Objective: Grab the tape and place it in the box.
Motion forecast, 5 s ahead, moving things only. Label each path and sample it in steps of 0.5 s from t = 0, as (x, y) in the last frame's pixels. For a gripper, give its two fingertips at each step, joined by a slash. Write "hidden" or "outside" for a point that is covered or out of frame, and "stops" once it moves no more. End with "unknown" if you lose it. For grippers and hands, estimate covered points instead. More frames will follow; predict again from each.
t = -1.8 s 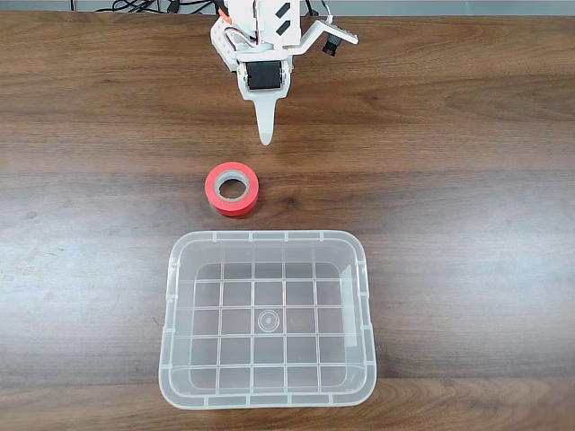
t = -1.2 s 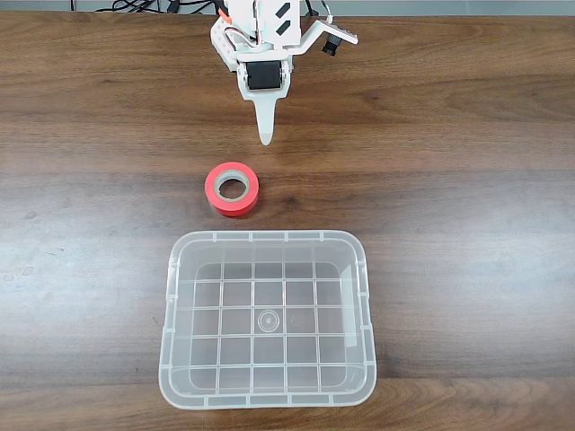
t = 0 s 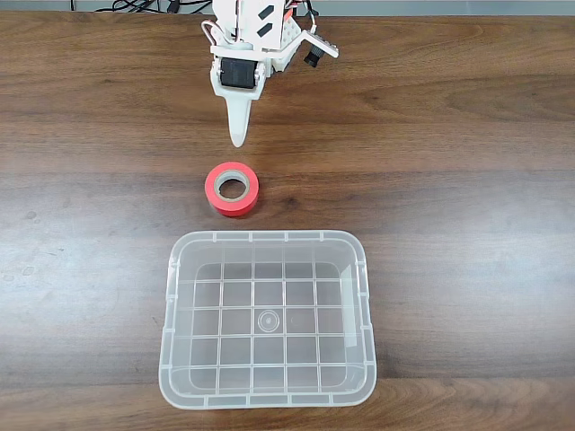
red tape roll: (232, 189) (232, 189) (232, 189) (232, 189) (232, 189) (232, 189) (231, 188) (232, 183) (234, 171) (261, 155) (270, 167)
gripper: (236, 154)/(236, 154) (221, 127)/(221, 127) (213, 128)/(213, 128) (224, 183)/(224, 183) (228, 180)/(231, 165) (232, 178)/(233, 162) (231, 184)/(232, 175) (231, 184)/(231, 179) (231, 167)/(232, 161) (266, 143)/(265, 137) (268, 143)/(267, 138)

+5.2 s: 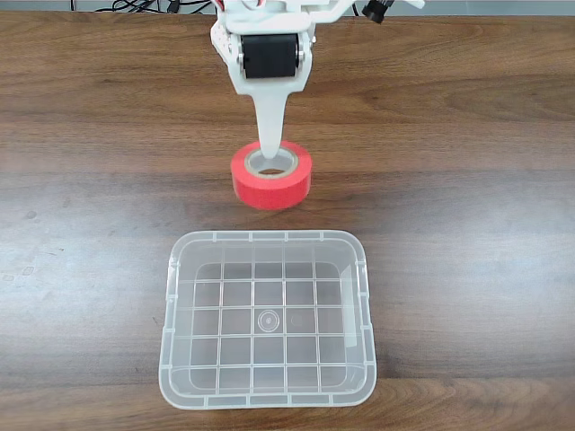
red tape roll: (271, 174) (277, 305) (275, 329) stops
gripper: (271, 161)/(270, 156) (277, 292)/(276, 285) (277, 307)/(274, 290) (277, 307)/(274, 288) (276, 272)/(275, 270) (273, 165)/(273, 165) (266, 90)/(266, 90) (265, 136)/(265, 136) (269, 150)/(269, 150) stops

